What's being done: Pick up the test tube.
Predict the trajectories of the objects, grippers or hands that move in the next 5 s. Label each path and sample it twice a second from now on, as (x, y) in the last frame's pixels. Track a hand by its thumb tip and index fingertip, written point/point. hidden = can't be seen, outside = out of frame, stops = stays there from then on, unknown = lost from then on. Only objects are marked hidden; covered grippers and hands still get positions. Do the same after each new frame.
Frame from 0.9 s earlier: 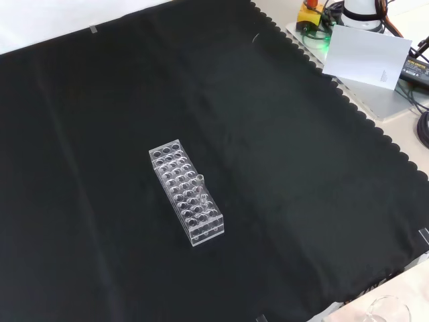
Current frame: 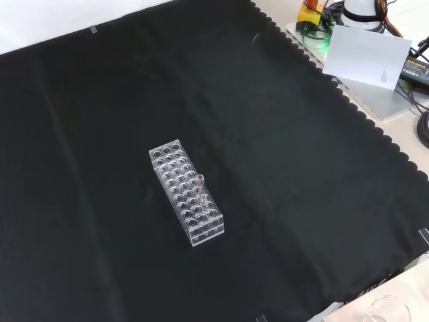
white five-fingered robot hand: outside outside (210, 22)/(151, 10) (206, 45)/(148, 39) (200, 83)/(142, 87) (195, 119)/(139, 132) (199, 147)/(149, 168) (214, 165)/(171, 190) (221, 170)/(184, 195) (215, 175)/(189, 193) (209, 177)/(191, 191)

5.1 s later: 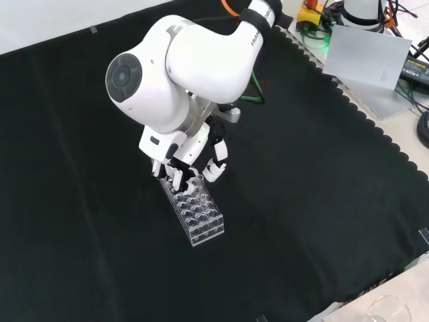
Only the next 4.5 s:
clear glass test tube: (202, 195) (205, 194) (206, 194) (204, 195) (204, 195) (204, 195) (202, 191) (199, 186) (195, 174) (190, 158)
white five-fingered robot hand: (208, 177)/(191, 191) (213, 179)/(196, 192) (214, 178)/(198, 192) (211, 177)/(197, 190) (210, 178)/(198, 190) (209, 179)/(200, 189) (206, 176)/(198, 185) (203, 171)/(195, 180) (200, 158)/(192, 166) (197, 139)/(188, 147)

